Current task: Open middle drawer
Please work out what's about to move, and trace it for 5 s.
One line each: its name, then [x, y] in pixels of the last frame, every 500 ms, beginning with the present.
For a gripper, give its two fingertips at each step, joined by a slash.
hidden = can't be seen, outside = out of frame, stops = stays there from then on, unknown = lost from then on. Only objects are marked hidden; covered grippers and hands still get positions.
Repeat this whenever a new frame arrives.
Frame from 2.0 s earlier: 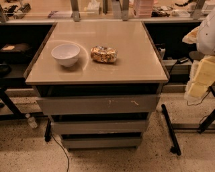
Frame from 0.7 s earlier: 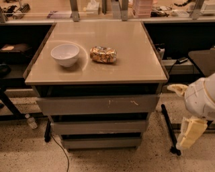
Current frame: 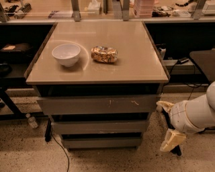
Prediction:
robot gripper: [157, 103]/[163, 149] [157, 104]/[162, 151] [156, 106]/[158, 155] [154, 109]/[152, 151] [146, 111]/[146, 151] [144, 112]/[144, 151] [136, 115]/[137, 152] [134, 113]/[134, 149] [132, 112]/[132, 146] [130, 113]/[129, 145] [129, 113]/[129, 145]

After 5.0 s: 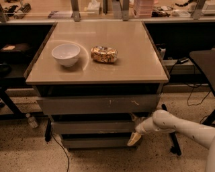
gray wooden drawer: [100, 125] [100, 126] [100, 127] [100, 128] [100, 129] [100, 128] [99, 129] [100, 131] [100, 133] [99, 135] [99, 136]
robot gripper: [129, 113]/[129, 145] [128, 116]/[128, 141] [128, 120]/[127, 136] [127, 123]/[127, 134] [127, 124]/[127, 135] [127, 124]/[127, 134] [128, 124]/[128, 138] [132, 128]/[133, 143] [137, 133]/[137, 147] [137, 137]/[138, 145] [137, 140]/[137, 147]

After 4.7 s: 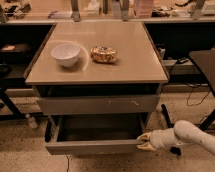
gray wooden drawer: [99, 135] [99, 136] [99, 136] [99, 136] [99, 136] [99, 136] [99, 137] [99, 137] [100, 139] [100, 142] [100, 143]
robot gripper: [137, 138]/[138, 146] [137, 140]/[137, 148] [136, 141]/[136, 148] [131, 140]/[132, 153] [127, 133]/[136, 171] [127, 132]/[134, 170] [126, 134]/[134, 171] [126, 136]/[132, 170] [127, 143]/[131, 167] [128, 151]/[131, 166] [129, 154]/[131, 165]

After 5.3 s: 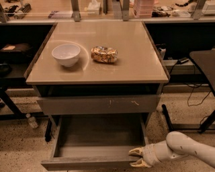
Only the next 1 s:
robot gripper: [129, 153]/[130, 164] [129, 153]/[131, 166] [130, 154]/[133, 171]

